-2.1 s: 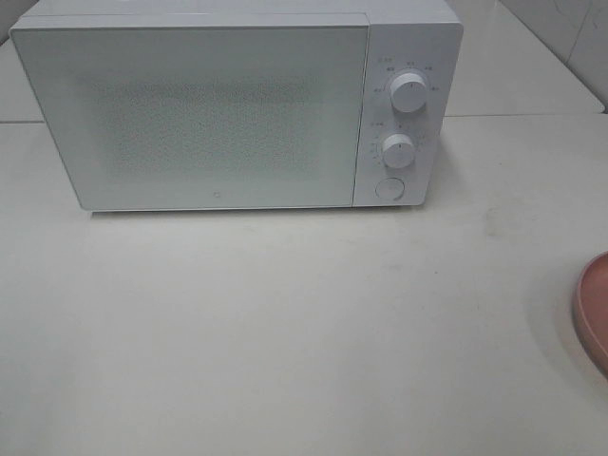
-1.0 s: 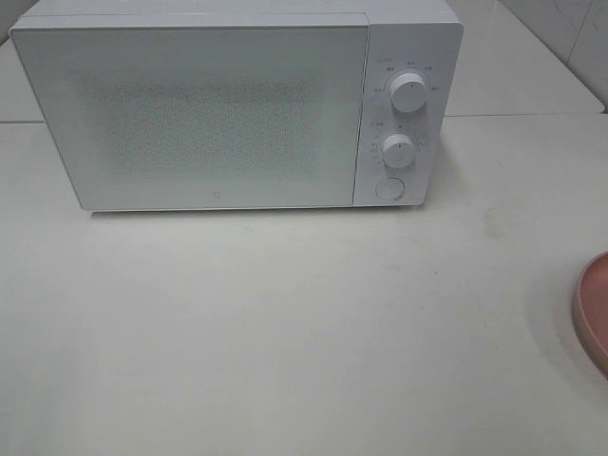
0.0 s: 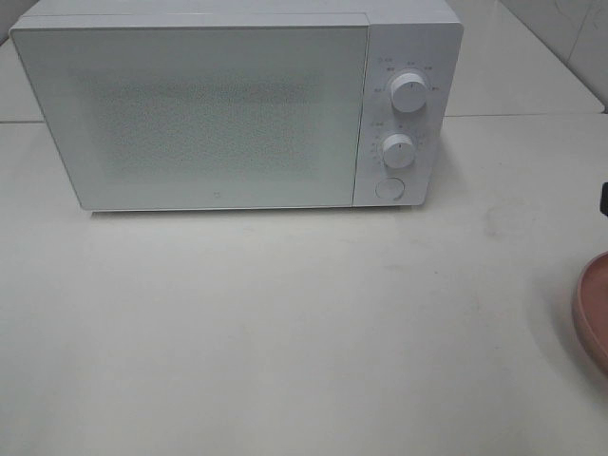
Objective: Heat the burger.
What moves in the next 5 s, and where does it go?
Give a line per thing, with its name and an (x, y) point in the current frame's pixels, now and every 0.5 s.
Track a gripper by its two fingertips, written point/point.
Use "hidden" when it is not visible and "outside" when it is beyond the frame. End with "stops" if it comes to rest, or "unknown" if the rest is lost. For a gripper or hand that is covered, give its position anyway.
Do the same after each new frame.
black robot gripper: (603, 204)/(606, 189) (520, 157)/(523, 142) (479, 172)/(483, 160) (442, 197)/(447, 188) (414, 214)/(419, 206) (424, 214)/(428, 206) (441, 214)/(442, 206) (446, 221)/(446, 213) (435, 230)/(435, 222) (408, 225)/(408, 218) (397, 202)/(397, 194)

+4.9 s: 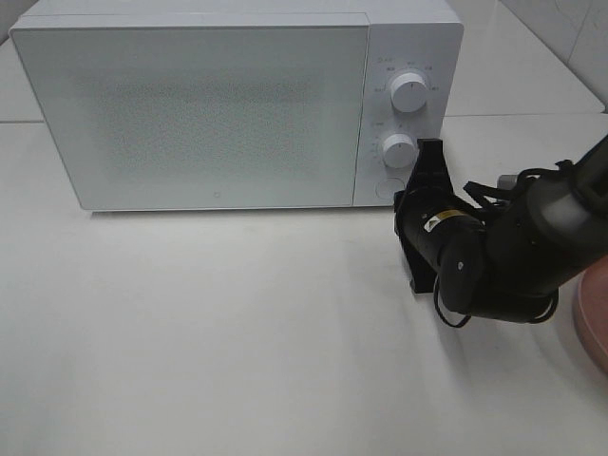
white microwave door: (203, 116) (203, 116) (203, 116) (196, 139) (161, 171) (136, 195) stops
black robot gripper: (398, 203)/(398, 196) (391, 196)/(391, 188) (384, 192)/(384, 184) (386, 191)/(386, 184) (385, 191)/(385, 184) (385, 191)/(385, 184) (384, 189)/(384, 181) (387, 204)/(387, 197) (384, 243)/(389, 236) (393, 283)/(399, 275) (458, 302)/(466, 293)

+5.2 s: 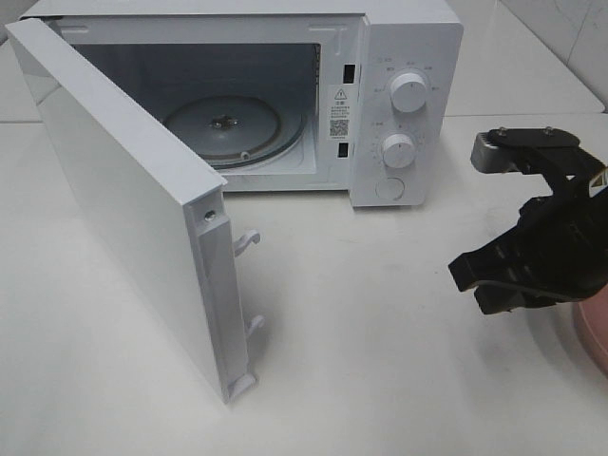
pink plate: (606, 321) (606, 321) (606, 321) (606, 321) (606, 321) (606, 321) (606, 321) hidden hidden hidden (606, 266)
black robot gripper: (485, 310)/(492, 300) (513, 322)/(529, 307) (542, 335)/(567, 314) (553, 348)/(587, 322) (555, 358)/(586, 332) (576, 356)/(590, 340) (592, 361)/(600, 351) (603, 358)/(606, 349) (606, 348)/(606, 339) (606, 344)/(606, 333) (606, 341)/(606, 328)

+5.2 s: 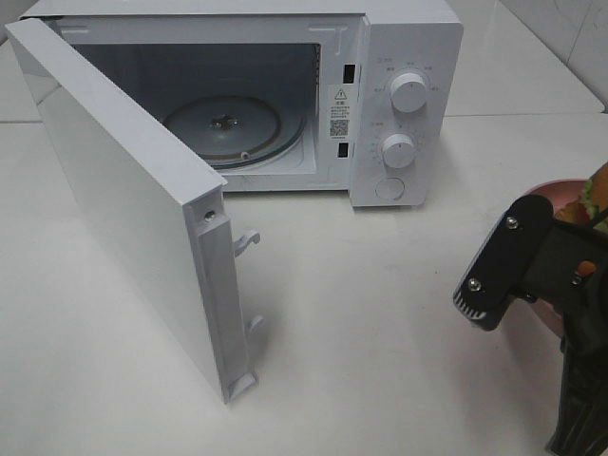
pink plate: (606, 266) (563, 262) (517, 257) (459, 263) (409, 245) (392, 231) (382, 241) (346, 220) (308, 217) (279, 195) (256, 182)
burger with lettuce: (606, 214) (562, 209) (516, 204) (435, 208) (382, 192) (369, 183) (359, 199) (325, 179) (283, 180) (259, 160) (240, 149)
black robot gripper: (606, 339)/(606, 326) (580, 332)/(581, 318) (552, 324)/(554, 309) (518, 324)/(520, 309) (481, 297)/(483, 282) (477, 272)/(479, 257) (473, 277)/(476, 263) (431, 251)/(434, 237) (378, 241)/(381, 228) (339, 215)/(342, 203) (308, 196)/(310, 185)

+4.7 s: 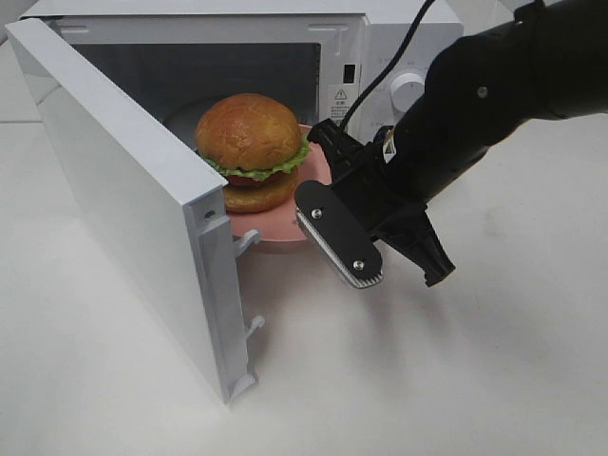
pink plate: (267, 186) (249, 179) (235, 160) (224, 143) (225, 135) (226, 130) stops
burger with lettuce: (250, 152) (234, 146) (220, 126) (210, 108) (212, 103) stops
black robot gripper: (323, 204)/(326, 193) (297, 190)/(300, 180) (277, 171)/(280, 161) (260, 154)/(262, 145) (252, 148)/(255, 139) (248, 145)/(251, 135) (247, 149)/(248, 132) (251, 167)/(247, 129) (263, 192)/(255, 133) (284, 201)/(275, 141) (347, 219)/(341, 155)

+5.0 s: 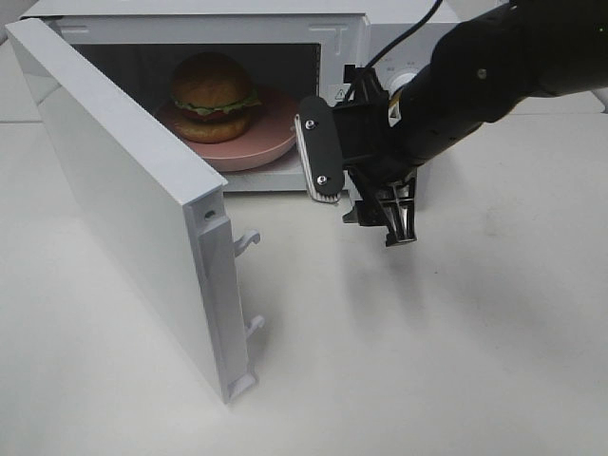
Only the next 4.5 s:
black robot gripper: (347, 219)/(341, 155) (381, 241)/(394, 175) (450, 278)/(486, 216) (565, 333)/(606, 271) outside outside outside outside outside outside

